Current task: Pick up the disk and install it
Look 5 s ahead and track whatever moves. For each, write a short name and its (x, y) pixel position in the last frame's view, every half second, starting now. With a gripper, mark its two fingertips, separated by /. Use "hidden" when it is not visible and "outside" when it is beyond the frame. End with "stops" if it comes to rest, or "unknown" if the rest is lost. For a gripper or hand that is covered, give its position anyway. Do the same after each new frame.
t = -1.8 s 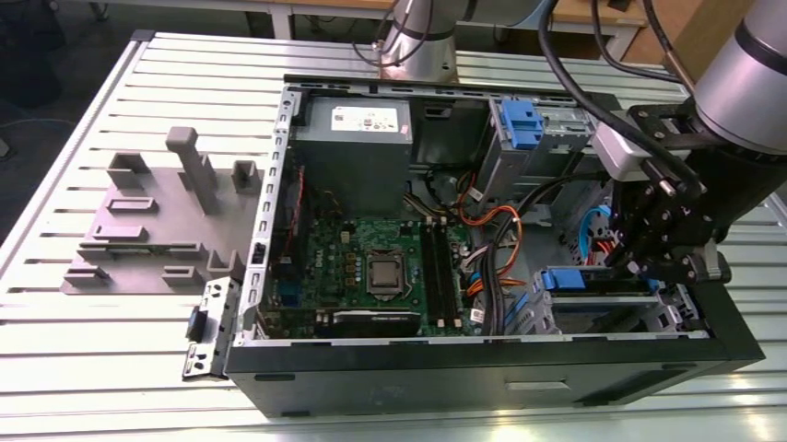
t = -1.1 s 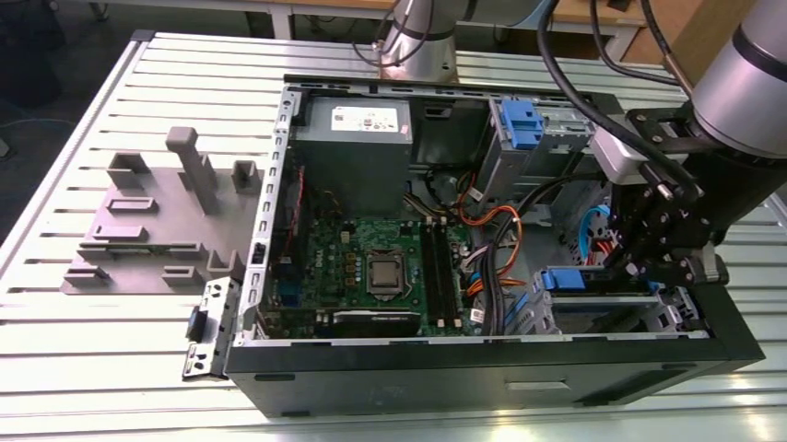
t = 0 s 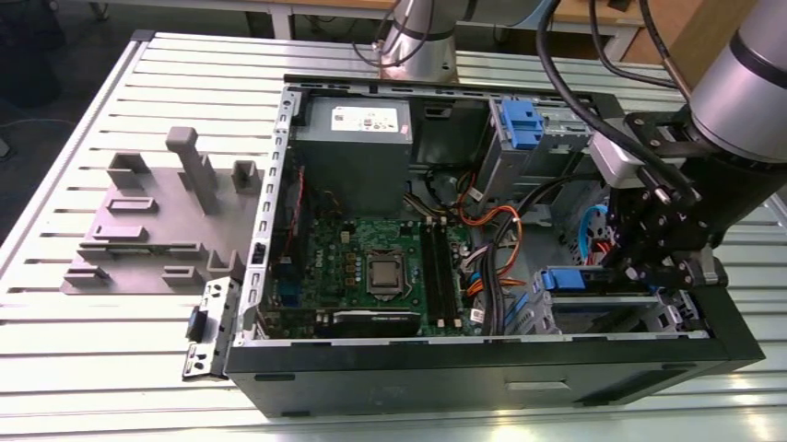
gripper: (615, 269)/(619, 276) (616, 263)/(623, 277) (620, 260)/(627, 273) (621, 259)/(628, 272) (624, 265)/(625, 266) (625, 265)/(625, 265) (625, 265)/(625, 265) (622, 265)/(622, 265) (616, 265)/(616, 265) stops

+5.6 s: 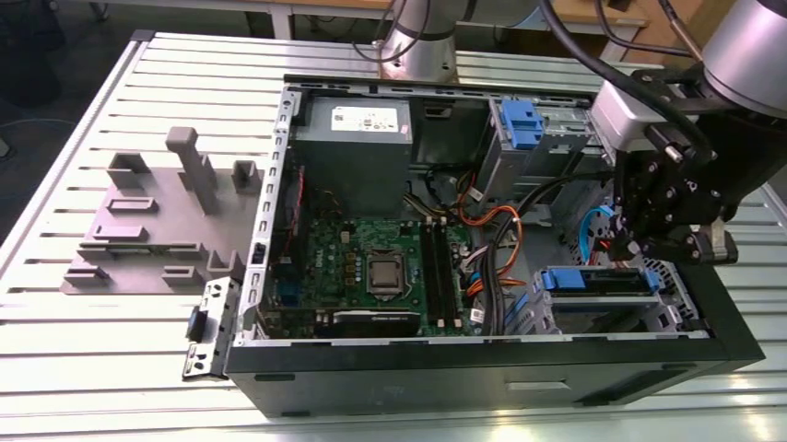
gripper: (620, 254)/(620, 254) (619, 249)/(619, 249) (619, 244)/(619, 244) (619, 239)/(619, 239) (619, 235)/(619, 235) (618, 230)/(619, 231) (618, 225)/(618, 226) (617, 220)/(617, 221) (617, 215)/(617, 216) stops

